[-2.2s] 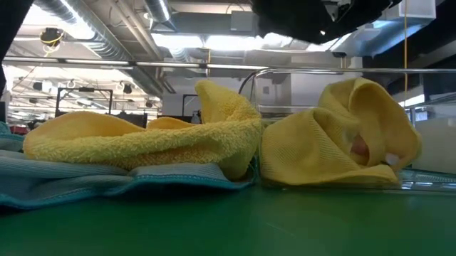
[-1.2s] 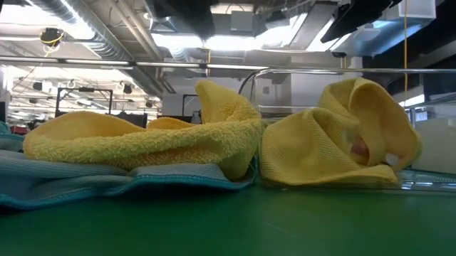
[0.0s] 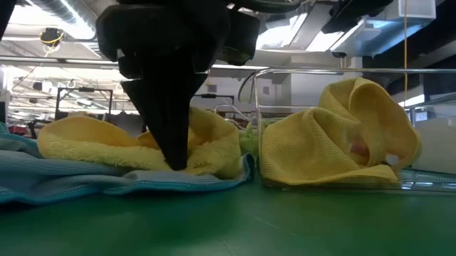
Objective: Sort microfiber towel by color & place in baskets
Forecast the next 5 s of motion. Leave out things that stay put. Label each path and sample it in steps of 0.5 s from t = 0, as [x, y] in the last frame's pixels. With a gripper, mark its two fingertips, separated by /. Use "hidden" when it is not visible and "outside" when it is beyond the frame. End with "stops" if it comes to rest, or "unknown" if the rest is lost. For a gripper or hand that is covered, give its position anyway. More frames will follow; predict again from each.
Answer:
yellow terry towel: [151, 146] [179, 106] [207, 71] [235, 52] [265, 41] [298, 36] [339, 33] [354, 59] [364, 103] [364, 109] [363, 99]
robot's left gripper: [177, 162]/[178, 165] [180, 98]/[180, 98] outside outside outside outside [208, 9]/outside outside outside [156, 10]/outside [153, 40]/[158, 22]
robot's right gripper: [337, 25]/[325, 34] [329, 35]/[316, 45] [305, 17]/[290, 30] [295, 8]/[276, 21] [279, 20]/[278, 21] [303, 9]/[302, 10] outside [348, 52]/[347, 53] [362, 100]/[360, 102] [366, 97]/[354, 104] [371, 69]/[353, 90]

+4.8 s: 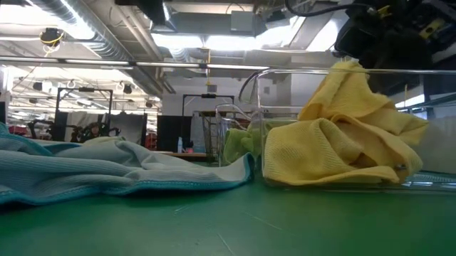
yellow terry towel: [362, 106] [363, 89] [378, 103] stops
light blue ribbed towel: [110, 170] [110, 170] [110, 170] [108, 171] [106, 171] [133, 135] [179, 75] [220, 27] [242, 26] [252, 61] [254, 121]
robot's left gripper: [160, 23]/[166, 1] [139, 69]/[142, 57] [146, 115]/[150, 106] [139, 165]/[143, 164] [135, 179]/[136, 180] [152, 171]/[153, 171] [214, 9]/[214, 9] outside outside [255, 12]/[255, 12] [263, 94]/[263, 94]
robot's right gripper: [367, 90]/[350, 105] [363, 37]/[342, 61] [350, 1]/[326, 25] [342, 3]/[320, 25] [341, 2]/[319, 24] [340, 9]/[321, 27] [338, 41]/[324, 51] [335, 56]/[323, 63] stops

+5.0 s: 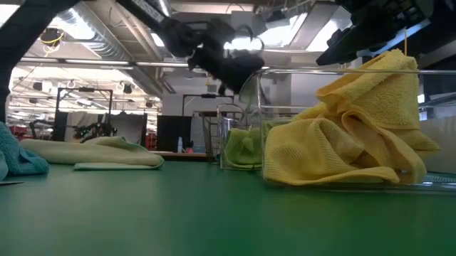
pale green towel: [96, 153] [96, 153] [96, 153] [96, 153] [96, 153] [96, 153] [93, 153] [91, 154] [92, 154] [117, 150] [166, 133]
robot's left gripper: [263, 94]/[263, 94] [245, 128]/[246, 128] [248, 121]/[251, 120] [241, 97]/[247, 95] [203, 90]/[207, 88] [192, 93]/[193, 90] [159, 129]/[156, 128] [124, 152]/[119, 153] [121, 158]/[118, 159] [143, 150]/[143, 150] [213, 85]/[213, 85]
robot's right gripper: [335, 56]/[324, 63] [335, 56]/[324, 63] [335, 56]/[324, 63] [335, 56]/[324, 63] [335, 56]/[324, 63] [335, 56]/[324, 64] [335, 56]/[324, 64] [335, 56]/[324, 64] [335, 55]/[324, 64] [331, 57]/[322, 65] [323, 45]/[315, 54]

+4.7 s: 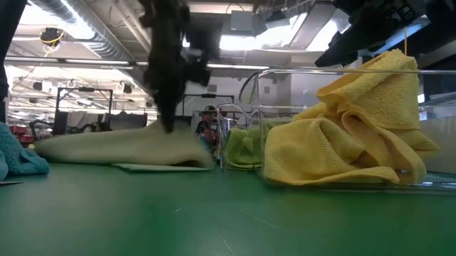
pale green towel: [132, 148] [188, 122] [243, 73] [263, 57] [273, 56] [280, 60] [285, 68] [277, 95] [275, 102] [273, 108] [272, 113]
robot's left gripper: [169, 132]/[169, 132] [233, 52]/[233, 52] outside outside outside outside [259, 48]/[259, 48] [246, 102]/[246, 102] [256, 93]/[256, 93] [241, 112]/[241, 112] [234, 116]/[237, 115]
robot's right gripper: [331, 57]/[322, 65] [307, 37]/[302, 45] [283, 36]/[282, 41] [276, 16]/[278, 23] [283, 22]/[287, 25] [297, 32]/[298, 32] [312, 63]/[312, 63] [315, 67]/[314, 67] [315, 67]/[314, 67] [315, 67]/[314, 67] [314, 61]/[312, 63]

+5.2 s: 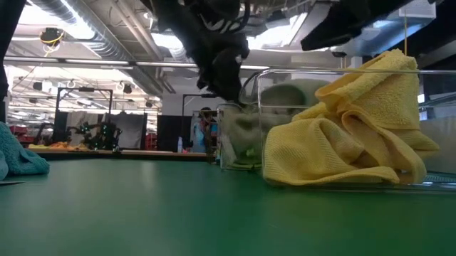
robot's left gripper: [241, 106]/[245, 104] [253, 81]/[257, 78] [238, 91]/[242, 89] [239, 90]/[243, 88] [239, 91]/[243, 88] [232, 65]/[235, 61] [171, 15]/[171, 1] outside [78, 3]/outside [36, 46]/[31, 33] [4, 92]/[2, 88]
robot's right gripper: [307, 47]/[308, 50] [314, 85]/[318, 84] [307, 106]/[310, 103] [305, 104]/[305, 103] [303, 93]/[303, 93] [302, 101]/[302, 101] [306, 126]/[306, 126] [307, 125]/[305, 126] [310, 126]/[306, 128] [308, 107]/[305, 111] [310, 107]/[307, 110]

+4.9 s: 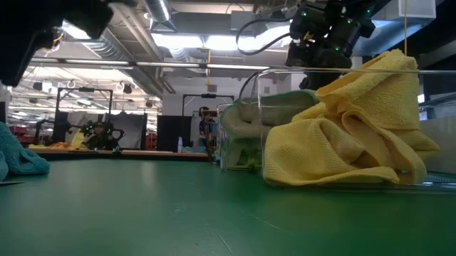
teal terry towel: [16, 154] [16, 154] [17, 155] [25, 144] [79, 109] [161, 63] [242, 18] [249, 72] [248, 116] [246, 132] [246, 132]
robot's left gripper: [8, 84]/[5, 79] [11, 101]/[8, 97] outside outside [99, 38]/[99, 38] outside outside [251, 28]/[251, 28] [262, 99]/[262, 99] [262, 124]/[262, 124] [261, 124]/[263, 124]
robot's right gripper: [310, 107]/[306, 110] [310, 107]/[307, 110] [310, 107]/[306, 110] [310, 104]/[306, 108] [310, 94]/[306, 98] [312, 92]/[308, 96] [313, 84]/[309, 89] [321, 66]/[316, 72] [323, 56]/[318, 63] stops

